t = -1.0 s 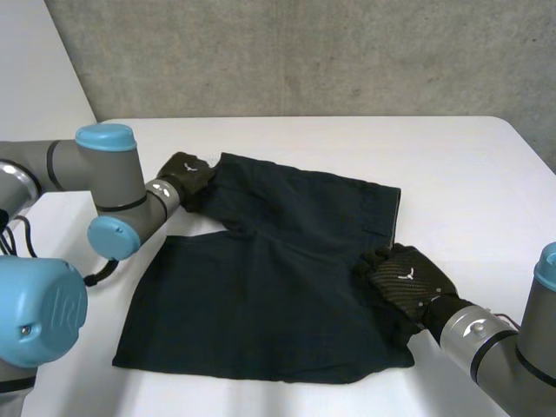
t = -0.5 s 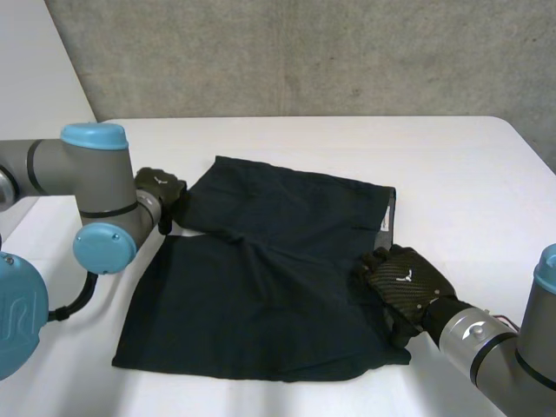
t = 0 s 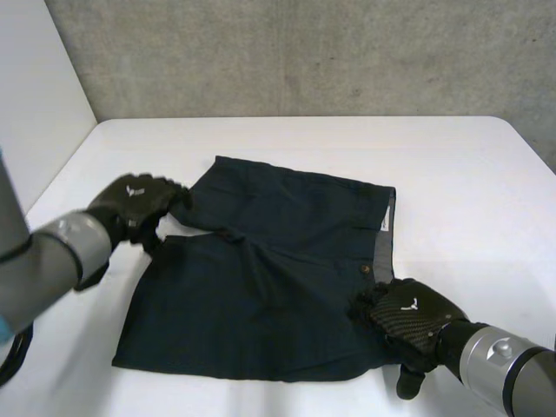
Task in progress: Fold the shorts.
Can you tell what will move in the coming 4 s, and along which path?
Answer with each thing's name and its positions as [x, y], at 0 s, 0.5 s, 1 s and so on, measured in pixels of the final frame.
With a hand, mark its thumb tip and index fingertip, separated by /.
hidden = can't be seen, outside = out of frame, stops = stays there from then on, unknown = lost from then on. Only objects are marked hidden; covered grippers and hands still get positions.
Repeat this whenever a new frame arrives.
dark green shorts: [265, 280] [269, 269] [273, 261] [276, 259] [275, 256] [295, 287] [304, 257] [309, 240] [309, 240]
left black-gloved robot hand: [156, 252]/[189, 203] [154, 326]/[183, 267] [152, 350]/[176, 291] [151, 301]/[168, 255] [160, 264]/[177, 229] [144, 344]/[167, 300] [208, 239]/[226, 201] [226, 192]/[247, 148] [196, 215]/[225, 157]
right black-gloved robot hand: [406, 394]/[354, 311] [394, 350]/[363, 289] [388, 333]/[368, 282] [391, 358]/[366, 298] [359, 363]/[335, 308] [417, 374]/[394, 330] [413, 267]/[395, 228] [409, 240]/[391, 191] [407, 295]/[386, 228]

